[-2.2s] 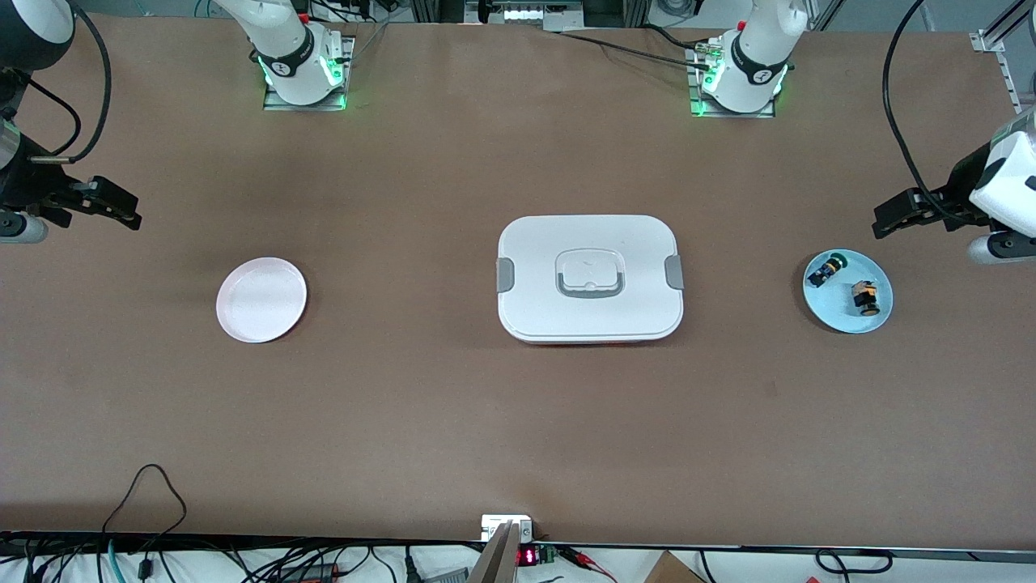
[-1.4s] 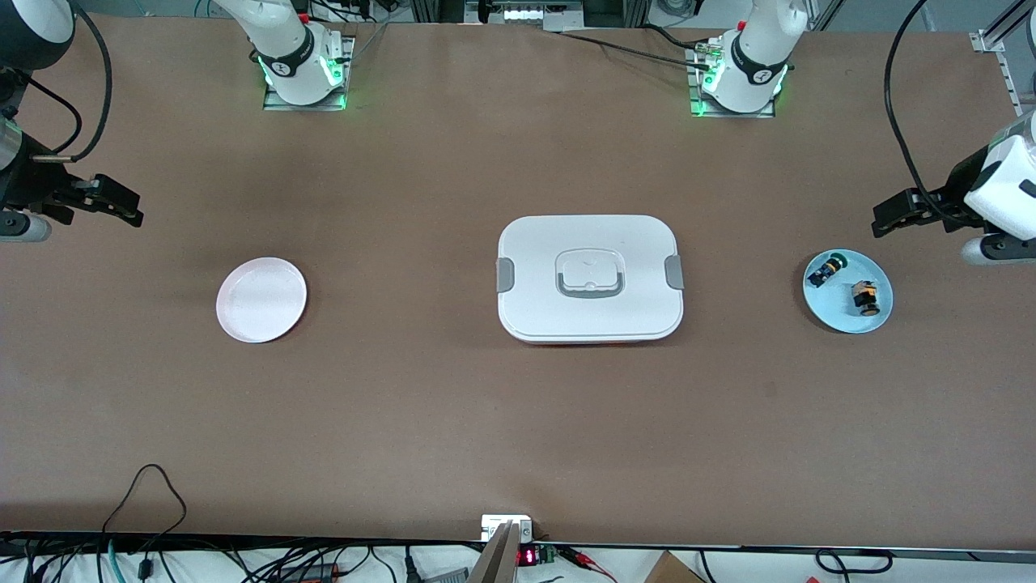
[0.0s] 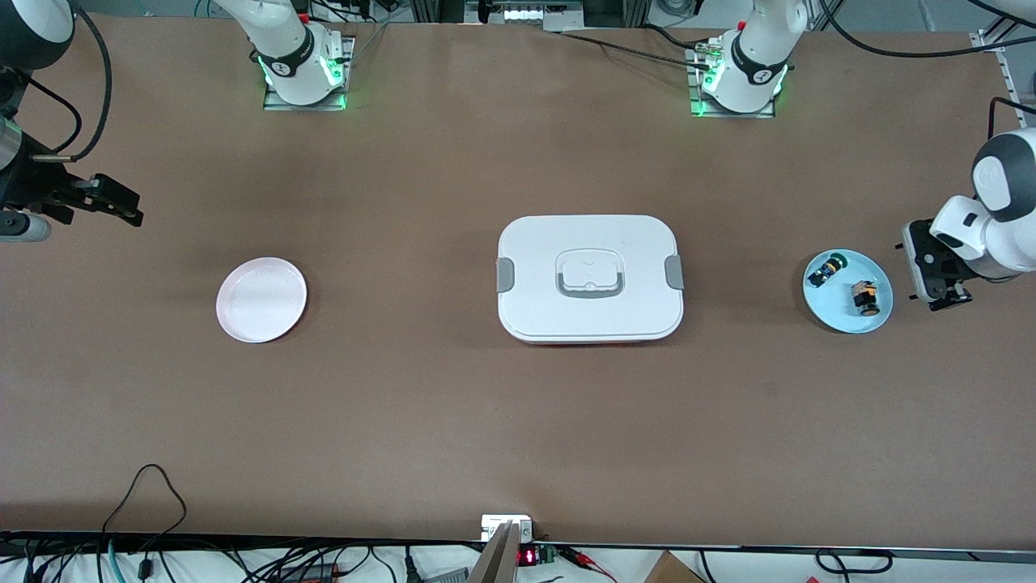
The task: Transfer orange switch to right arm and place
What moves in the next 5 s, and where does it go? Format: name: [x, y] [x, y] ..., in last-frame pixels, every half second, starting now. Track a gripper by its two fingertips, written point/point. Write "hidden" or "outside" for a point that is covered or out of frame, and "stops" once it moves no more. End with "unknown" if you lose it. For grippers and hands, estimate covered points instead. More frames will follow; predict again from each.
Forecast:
orange and black switch: [866, 298] [866, 298] [866, 298] [866, 298] [866, 298] [866, 298] [866, 298] [866, 298] [839, 301] [763, 295] [693, 276]
robot's left gripper: [901, 249]/[914, 295] [885, 264]/[891, 306] [876, 273]/[880, 313] [868, 276]/[873, 316] [864, 277]/[868, 317] [865, 279]/[869, 318] [861, 281]/[865, 320] [861, 289]/[863, 319] [842, 291]/[848, 323] [748, 287]/[754, 321] [678, 252]/[679, 293]
robot's right gripper: [74, 221]/[138, 224] [74, 221]/[138, 224] [77, 222]/[142, 223] [80, 221]/[144, 222] [83, 222]/[148, 222] [112, 224]/[172, 222] [203, 231]/[250, 223] [315, 225]/[342, 210] [381, 229]/[387, 212] [449, 244]/[448, 228] [526, 233]/[529, 216]

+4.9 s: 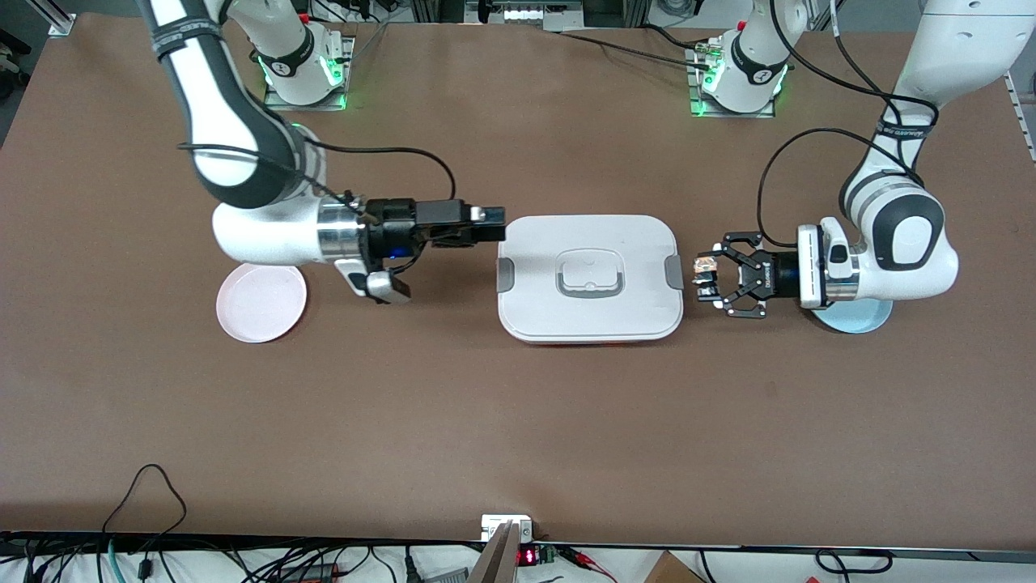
orange and black switch: [707, 279] [652, 267] [596, 255] [552, 246] [547, 246] [542, 246] [542, 246] [532, 251] [484, 265] [394, 261] [319, 273]
robot's left gripper: [695, 258]/[696, 298] [602, 225]/[598, 271] [555, 217]/[552, 268] [537, 222]/[537, 272] [533, 220]/[533, 271] [532, 220]/[533, 271] [531, 220]/[532, 271] [569, 238]/[574, 304] [738, 298]/[760, 360] [851, 275]/[877, 326] [917, 245]/[966, 290]
robot's right gripper: [513, 234]/[513, 218] [541, 242]/[545, 227] [547, 247]/[551, 232] [548, 246]/[551, 237] [549, 245]/[553, 244] [557, 238]/[558, 238] [556, 238]/[557, 238] [554, 242]/[555, 241] [494, 264]/[496, 261] [394, 256]/[400, 250] [290, 257]/[300, 246]

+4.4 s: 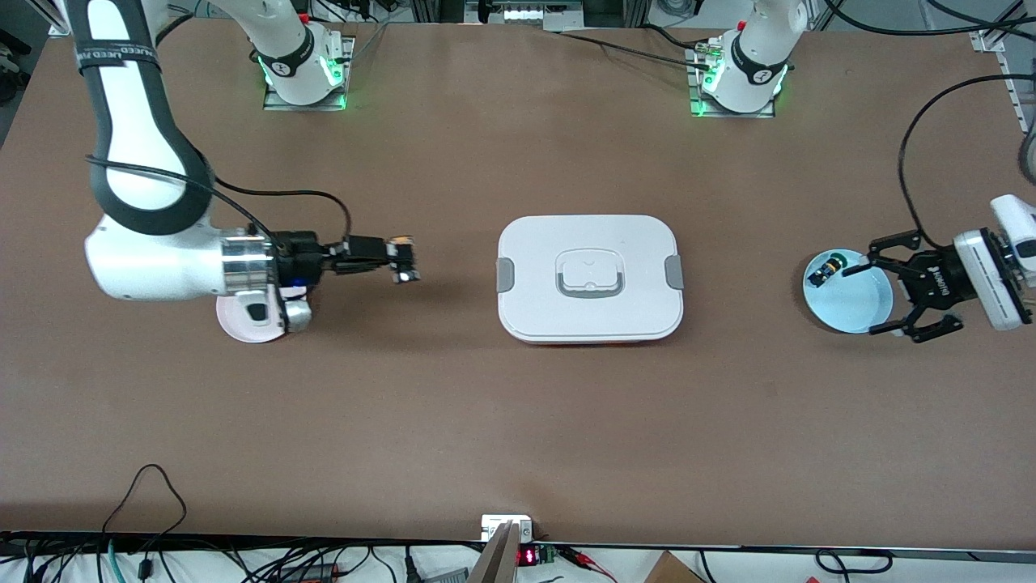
orange and black switch: [403, 259] [328, 271] [254, 283] [250, 292] [261, 293] stops
robot's left gripper: [841, 277]/[866, 330] [913, 252]/[960, 297] [908, 230]/[974, 253] [926, 257]/[999, 275] [914, 253]/[983, 251] [908, 234]/[974, 226] stops
robot's right gripper: [411, 259]/[417, 254] [298, 254]/[309, 244] [243, 291]/[250, 275] [242, 303]/[245, 287] [255, 304]/[257, 289] [254, 309]/[257, 288] [230, 322]/[251, 281] [210, 292]/[254, 264] [205, 231]/[255, 228] [88, 228]/[152, 236] [86, 220]/[148, 227]

